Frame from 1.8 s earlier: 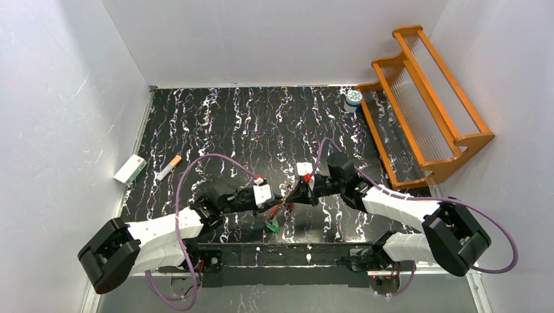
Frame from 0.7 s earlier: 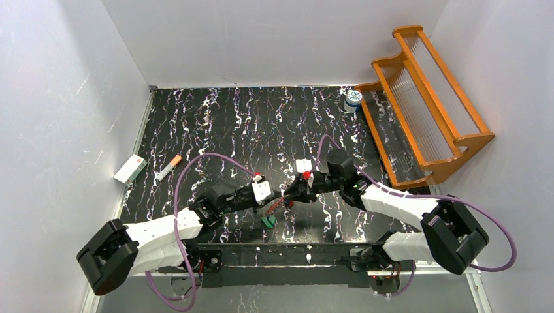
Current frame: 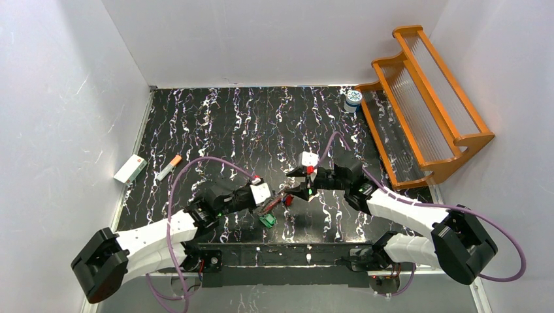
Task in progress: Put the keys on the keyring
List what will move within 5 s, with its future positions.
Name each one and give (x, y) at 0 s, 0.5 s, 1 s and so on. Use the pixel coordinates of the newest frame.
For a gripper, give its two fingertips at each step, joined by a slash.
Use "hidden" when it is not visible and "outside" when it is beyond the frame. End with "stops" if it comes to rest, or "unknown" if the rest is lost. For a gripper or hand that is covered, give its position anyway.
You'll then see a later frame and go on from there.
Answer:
metal keyring with coloured key tags: (273, 208) (252, 188) (260, 207) (260, 208) (262, 205) stops
key with green tag: (310, 194) (310, 194) (310, 194) (310, 194) (310, 194) (310, 193) (310, 193) (310, 190) (311, 173) (304, 172) (292, 184)
robot's left gripper: (276, 193)/(276, 193) (253, 176)/(253, 176) (263, 186)/(263, 186) (267, 189)/(267, 189) stops
robot's right gripper: (284, 191)/(286, 175) (282, 175)/(296, 161) (296, 171)/(316, 167) (311, 177)/(326, 177) (312, 184)/(317, 185) (316, 186)/(321, 187) (316, 189)/(318, 190) (316, 189)/(316, 189) (317, 171)/(317, 171) (308, 167)/(308, 167) (293, 181)/(293, 181)

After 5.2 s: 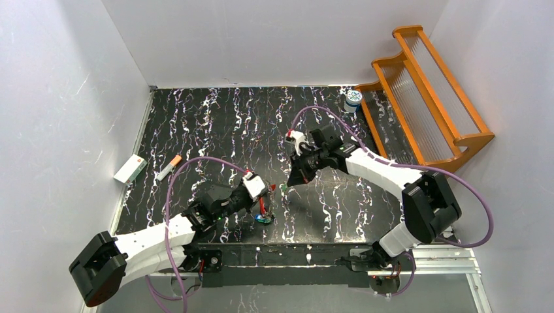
key with green tag: (288, 188) (280, 193) (276, 195) stops
robot's right gripper: (288, 184)/(288, 184) (281, 186)/(281, 186) (276, 194)/(276, 194) (273, 196)/(273, 196) (273, 192)/(273, 192) (273, 191)/(273, 191) (273, 191)/(273, 191) (272, 187)/(272, 187) stops

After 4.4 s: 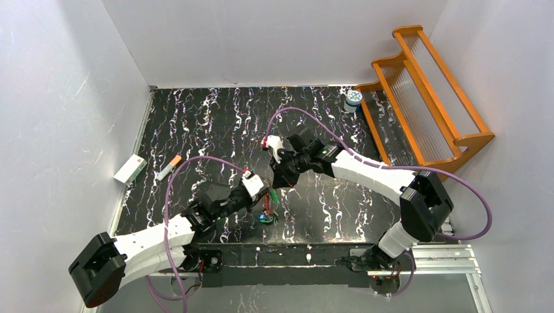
key with green tag: (274, 195) (274, 194) (275, 193) (276, 193) (276, 193) (275, 193) (283, 195) (298, 189) (313, 192) stops
robot's left gripper: (270, 190)/(270, 190) (270, 190)/(270, 190) (270, 190)/(270, 190) (270, 190)/(270, 190) (270, 189)/(270, 189) (270, 190)/(270, 190) (268, 198)/(268, 198) (270, 201)/(272, 206) (279, 204)/(281, 209) (283, 207)/(284, 212) (280, 204)/(282, 208)
robot's right gripper: (273, 186)/(273, 186) (275, 186)/(275, 186) (276, 185)/(276, 185) (278, 191)/(278, 191) (277, 193)/(277, 193) (272, 189)/(272, 189) (283, 191)/(283, 191) (304, 182)/(304, 182) (315, 187)/(319, 187) (304, 187)/(313, 183) (290, 205)/(295, 201)

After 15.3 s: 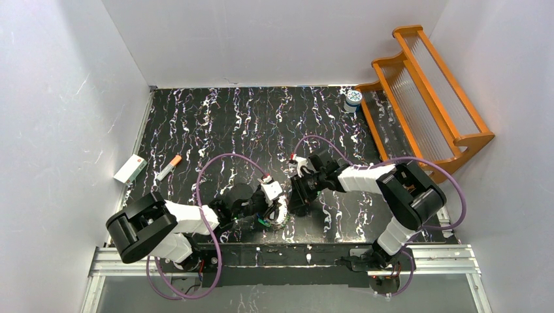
robot's left gripper: (281, 201)/(283, 204) (281, 201)/(283, 204) (276, 197)/(279, 201) (270, 191)/(273, 193) (273, 193)/(275, 195) (276, 199)/(278, 203) stops

